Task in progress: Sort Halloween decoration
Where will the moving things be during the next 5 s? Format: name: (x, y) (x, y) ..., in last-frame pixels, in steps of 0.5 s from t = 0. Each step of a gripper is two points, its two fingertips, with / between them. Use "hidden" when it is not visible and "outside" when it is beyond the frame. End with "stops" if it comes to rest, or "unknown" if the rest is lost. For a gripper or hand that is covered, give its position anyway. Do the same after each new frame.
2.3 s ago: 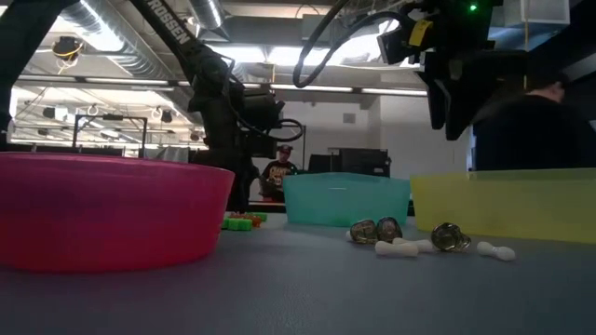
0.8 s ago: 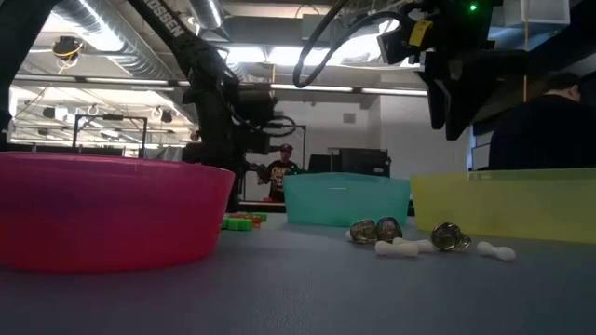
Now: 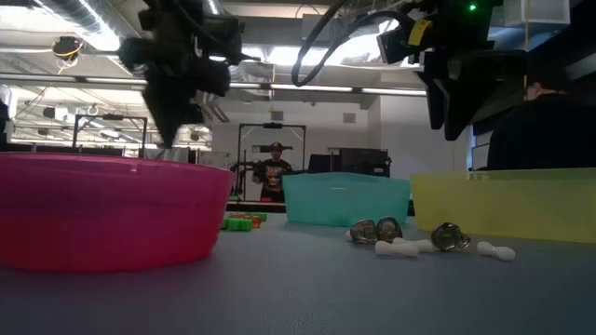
robot's left gripper: (161, 142)/(161, 142) (95, 129)/(95, 129) (81, 132)/(79, 131) (114, 138)/(101, 132) (204, 138)/(199, 134) (227, 160)/(231, 159) (216, 208)/(218, 208) (210, 211)/(212, 212) (208, 216)/(209, 217) (205, 218)/(206, 219) (205, 212)/(206, 211)

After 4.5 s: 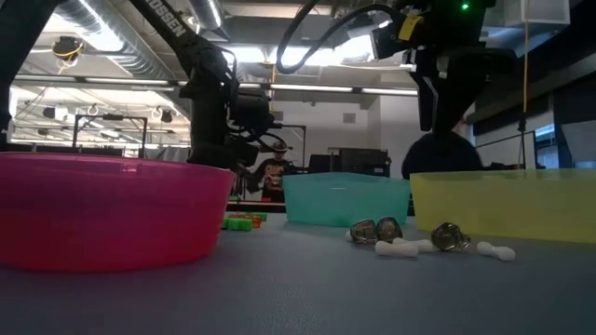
orange translucent pumpkin: hidden hidden hidden (196, 162) (171, 149) (146, 137) hidden (67, 255) (58, 257) stops
robot's left gripper: (205, 218)/(206, 219) (205, 212)/(206, 211) (211, 193)/(211, 188) (190, 163)/(188, 152) (144, 156)/(136, 140) (152, 145)/(140, 125) (178, 149)/(157, 112) (254, 109)/(243, 86) (223, 112)/(215, 99) (200, 104)/(189, 91) (197, 103)/(185, 90)
robot's right gripper: (435, 131)/(424, 122) (435, 131)/(424, 122) (435, 131)/(424, 122) (435, 131)/(424, 122) (435, 131)/(424, 122) (435, 131)/(424, 122) (435, 131)/(424, 122) (438, 132)/(423, 122) (474, 122)/(443, 116) (436, 115)/(411, 118) (446, 172)/(419, 170)

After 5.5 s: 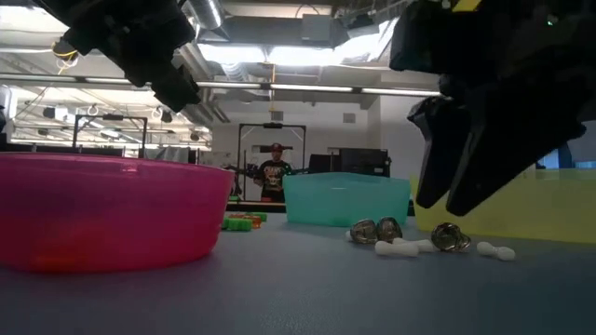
robot's left gripper: (201, 97)/(188, 83) (202, 96)/(189, 82) (202, 95)/(190, 82) (205, 99)/(193, 87) (204, 99)/(193, 87) (204, 99)/(193, 87) (204, 99)/(193, 87) (205, 99)/(193, 87) (206, 101)/(195, 89) (206, 102)/(196, 89) (212, 123)/(213, 118)
robot's right gripper: (444, 201)/(417, 196) (451, 228)/(425, 219) (446, 252)/(421, 240) (446, 254)/(428, 245) (444, 253)/(432, 248) (430, 185)/(420, 186) (439, 110)/(433, 113) (469, 127)/(462, 123) (475, 130)/(468, 125) (464, 137)/(455, 128) (459, 139)/(452, 129)

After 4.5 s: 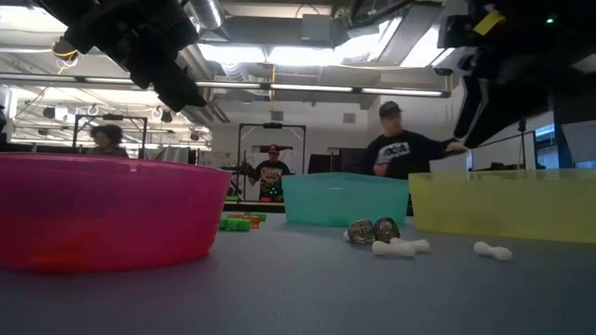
robot's left gripper: (206, 102)/(196, 89) (212, 123)/(213, 118) (228, 156)/(228, 152) (191, 208)/(187, 208) (196, 207)/(191, 209) (189, 219)/(184, 220) (185, 221)/(183, 221) (184, 220)/(183, 221) (184, 220)/(183, 220) (197, 200)/(197, 200) (151, 174)/(151, 174)

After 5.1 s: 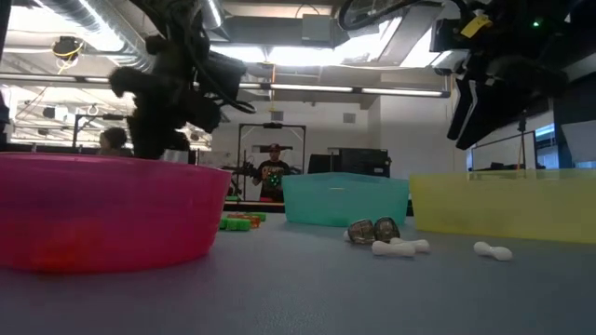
robot's left gripper: (136, 171)/(136, 171) (100, 165)/(100, 165) (100, 166)/(99, 165) (103, 167)/(96, 163) (106, 168)/(96, 163) (110, 160)/(99, 154) (242, 131)/(236, 126) (264, 145)/(259, 144) (256, 195)/(251, 195) (252, 213)/(247, 213) (250, 219)/(245, 219)

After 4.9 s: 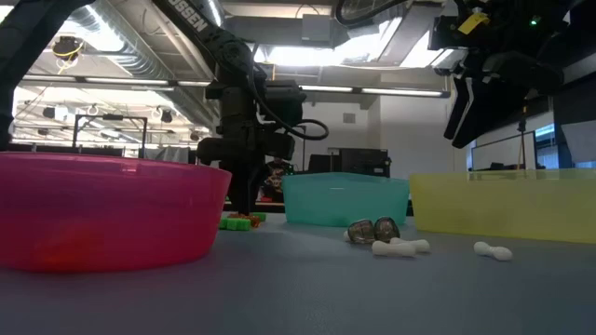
small green toy: (256, 217) (256, 217) (256, 217) (254, 213) (252, 190) (292, 137) (325, 101) hidden hidden hidden hidden
robot's left gripper: (250, 219)/(245, 219) (248, 219)/(245, 220) (247, 220)/(245, 220) (243, 220)/(241, 220) (238, 188)/(236, 187) (277, 137)/(276, 136) (330, 96)/(330, 95) (328, 101)/(329, 101) stops
robot's right gripper: (453, 136)/(446, 129) (453, 136)/(446, 129) (453, 136)/(446, 129) (453, 136)/(446, 129) (453, 136)/(446, 128) (452, 136)/(446, 128) (449, 135)/(443, 127) (449, 135)/(443, 127) (440, 128)/(436, 127) (408, 76)/(402, 98) (450, 66)/(448, 111)

